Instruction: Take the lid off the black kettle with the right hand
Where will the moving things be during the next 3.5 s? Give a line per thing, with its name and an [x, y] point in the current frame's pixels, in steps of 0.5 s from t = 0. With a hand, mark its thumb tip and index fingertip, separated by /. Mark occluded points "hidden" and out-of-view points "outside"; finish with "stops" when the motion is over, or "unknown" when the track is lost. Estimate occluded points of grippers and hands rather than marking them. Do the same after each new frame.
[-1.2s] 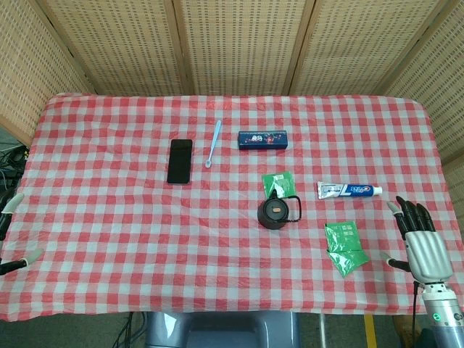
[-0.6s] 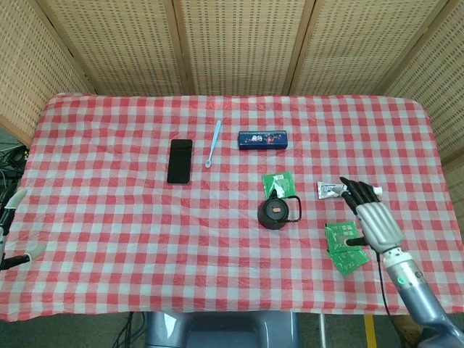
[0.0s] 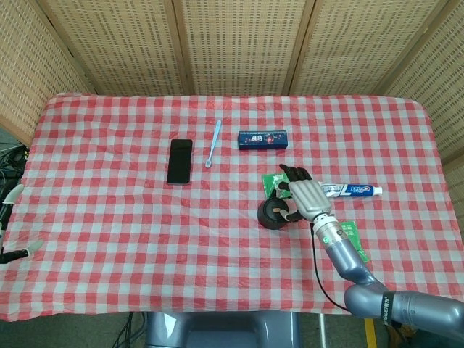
black kettle lid: [276, 210] [276, 210] [276, 210] [276, 209] [273, 206] [257, 210] [240, 219] [245, 217]
right robot hand: [281, 210]/[278, 197] [275, 210]/[272, 201] [276, 213]/[274, 204] [276, 212]/[275, 205] [273, 208]/[272, 203] [255, 211]/[254, 206] [238, 222]/[232, 210] [245, 230]/[228, 193]

